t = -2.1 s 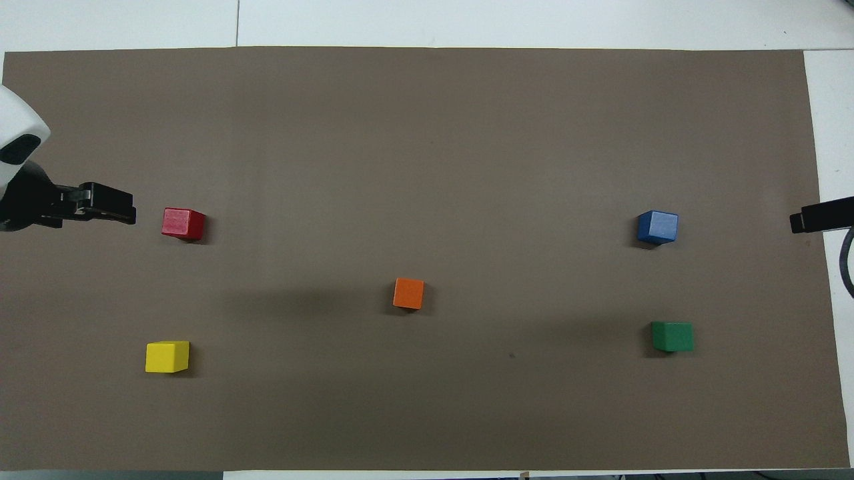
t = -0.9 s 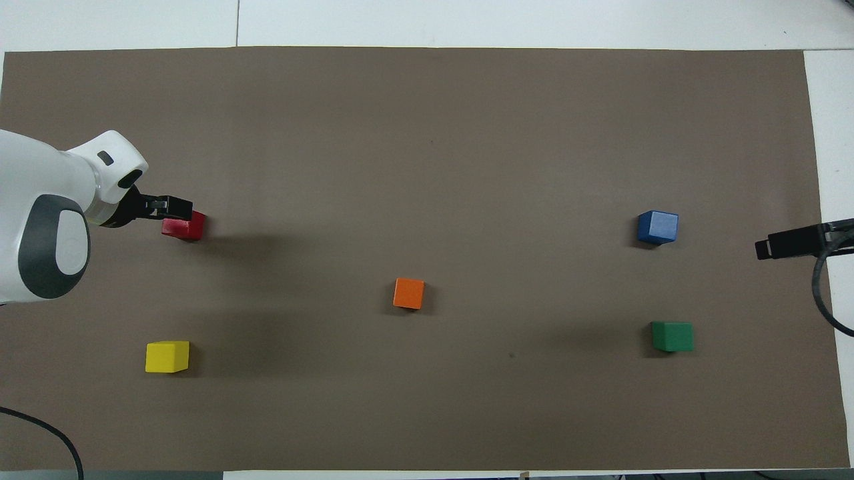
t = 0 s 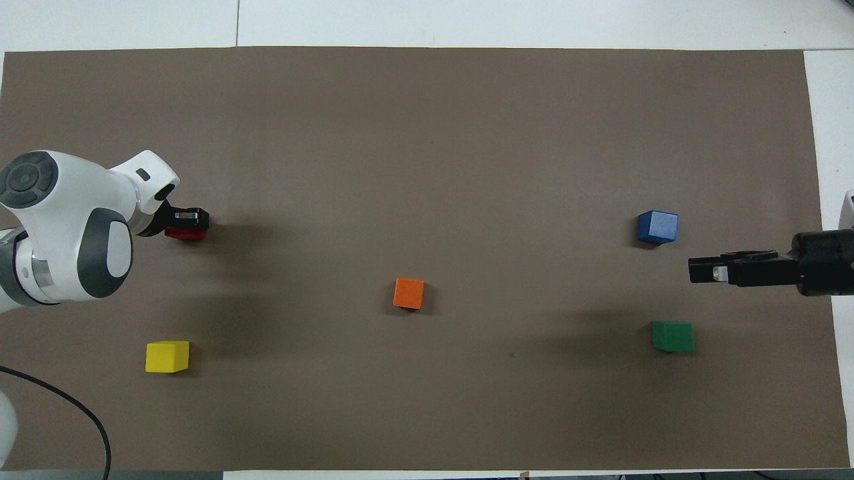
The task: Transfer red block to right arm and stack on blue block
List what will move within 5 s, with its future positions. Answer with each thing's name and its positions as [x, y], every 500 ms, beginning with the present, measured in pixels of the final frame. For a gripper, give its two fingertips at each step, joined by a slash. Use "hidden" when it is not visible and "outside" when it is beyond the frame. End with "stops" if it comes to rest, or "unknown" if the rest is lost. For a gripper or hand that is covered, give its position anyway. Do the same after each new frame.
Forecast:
red block: [185, 225] [173, 224] [264, 264] [354, 303] [411, 331] [429, 348] [434, 359] [433, 359] [429, 359] [427, 351] [427, 329]
robot's left gripper: [202, 222]/[171, 223] [189, 209]/[162, 224] [272, 261]/[245, 292] [366, 272]/[352, 315] [422, 308]/[415, 351] [436, 323]/[432, 367] [441, 333]/[438, 375] [439, 333]/[436, 375] [435, 330]/[431, 377] [338, 274]/[333, 348] [228, 250]/[199, 312]
robot's right gripper: [685, 266]/[687, 274] [629, 294]/[662, 300] [577, 331]/[635, 339] [515, 335]/[578, 344] [459, 345]/[522, 355] [430, 338]/[488, 349] [409, 342]/[468, 355] [407, 349]/[443, 358] [405, 350]/[438, 359] [404, 347]/[437, 356] [404, 325]/[435, 334]

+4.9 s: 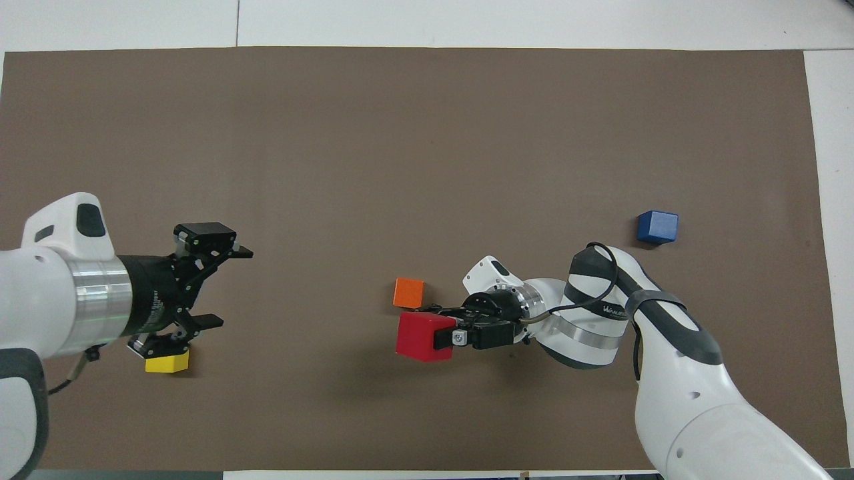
red block: [424, 336] [437, 285] [439, 240] [459, 234] [532, 237] [634, 230] [699, 232] [683, 226] [674, 223] stops
robot's left gripper: [248, 253]/[222, 317] [143, 247]/[80, 284] [136, 225]/[65, 245] [127, 220]/[57, 236] [133, 219]/[65, 234] [126, 215]/[56, 230] [122, 215]/[52, 231] stops
robot's right gripper: [402, 331]/[433, 341] [416, 275]/[442, 280] [415, 233]/[429, 233] [446, 232]/[444, 231] [533, 234]/[513, 235] [638, 225]/[607, 230] [709, 231]/[677, 231] [701, 223]/[670, 224] [689, 218]/[660, 220] [687, 218]/[658, 218] [682, 219]/[653, 218]

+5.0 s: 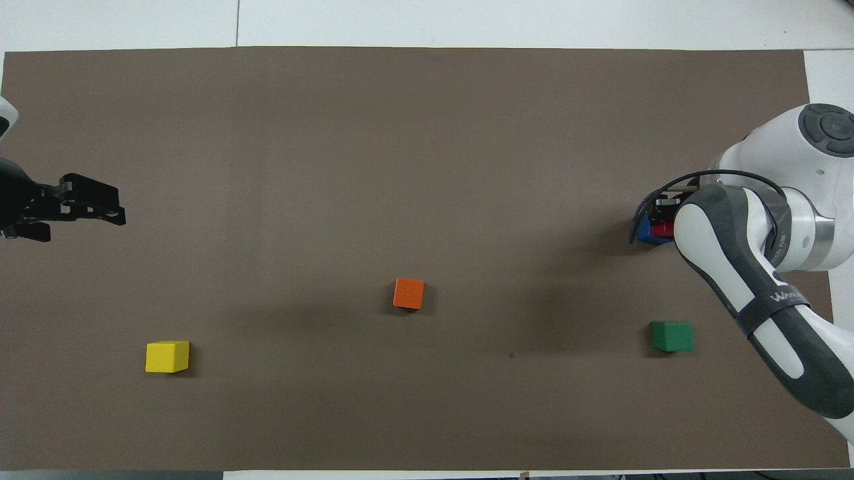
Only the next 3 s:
robot's right gripper: [682, 219]/[653, 218] [693, 219]/[649, 218] [706, 206]/[655, 203] [762, 164]/[702, 170] [838, 213]/[765, 221] outside/[801, 235] outside/[814, 243]

